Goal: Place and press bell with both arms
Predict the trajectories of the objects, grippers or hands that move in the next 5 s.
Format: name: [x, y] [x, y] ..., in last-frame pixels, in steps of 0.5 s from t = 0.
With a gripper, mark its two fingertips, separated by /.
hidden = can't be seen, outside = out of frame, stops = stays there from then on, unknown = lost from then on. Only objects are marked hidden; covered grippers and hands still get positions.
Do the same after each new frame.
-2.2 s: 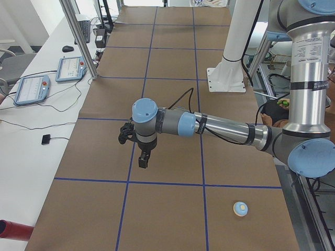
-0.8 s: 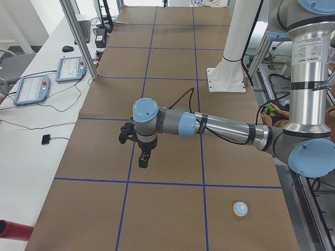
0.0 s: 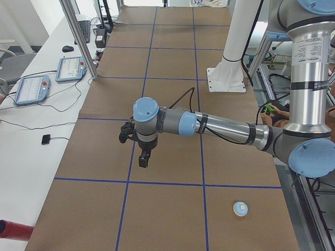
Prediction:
robot's left gripper: [145, 165]/[152, 148] [158, 175]/[163, 157] [187, 191]/[189, 173] [207, 197]/[210, 180] [220, 206]/[223, 188] [226, 212]/[230, 194] [226, 210]/[230, 192] [228, 209]/[232, 193] [233, 214]/[237, 197] [237, 217]/[240, 199] [237, 218]/[240, 201]
robot's right gripper: [165, 8]/[163, 3] [164, 8]/[163, 4] [163, 7]/[162, 3] [161, 9]/[159, 5] [161, 12]/[158, 8] [162, 14]/[159, 10] [162, 14]/[159, 11] stops

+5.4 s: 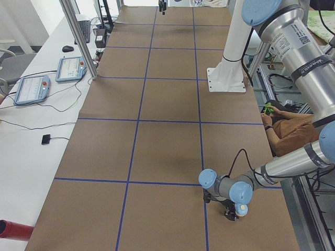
light blue bell: [240, 209] [243, 206] [244, 203] hidden hidden [180, 104] [175, 88] [168, 68] [168, 71] [168, 73] [167, 75]
robot's left gripper: [237, 218]/[240, 201] [240, 214]/[242, 202] [240, 201]/[242, 189] [233, 172]/[234, 161] [209, 148]/[210, 138] [184, 118]/[185, 109] [170, 91]/[170, 83] [167, 73]/[167, 66] [165, 74]/[165, 68] [165, 77]/[165, 72] [166, 78]/[166, 73]

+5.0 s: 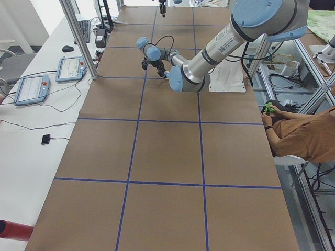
robot's left gripper: [166, 78]/[166, 73] [167, 79]/[167, 73] [166, 78]/[166, 71] [156, 75]/[156, 65] [149, 96]/[151, 85] [146, 119]/[150, 106] [145, 125]/[149, 112] [143, 130]/[148, 116] [143, 130]/[148, 117] [145, 130]/[149, 116] [147, 129]/[151, 116]
robot's right gripper: [164, 18]/[162, 15] [164, 18]/[162, 15] [164, 18]/[162, 15] [163, 17]/[160, 14] [158, 17]/[157, 13] [157, 31]/[158, 28] [167, 55]/[167, 54] [169, 67]/[169, 67] [168, 72]/[168, 72] stops

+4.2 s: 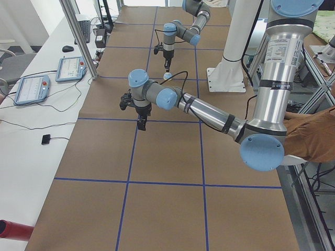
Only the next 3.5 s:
robot's left gripper: [144, 130]/[149, 116] [145, 129]/[150, 116] [147, 130]/[152, 116] [147, 131]/[152, 118] [148, 148]/[155, 134] [149, 163]/[157, 148] [149, 168]/[156, 152] [148, 167]/[156, 151]
robot's right gripper: [168, 72]/[168, 72] [169, 74]/[169, 74] [165, 68]/[165, 68] [161, 47]/[161, 47] [158, 29]/[158, 25] [161, 12]/[160, 8] [165, 8]/[163, 4] [167, 6]/[166, 2]

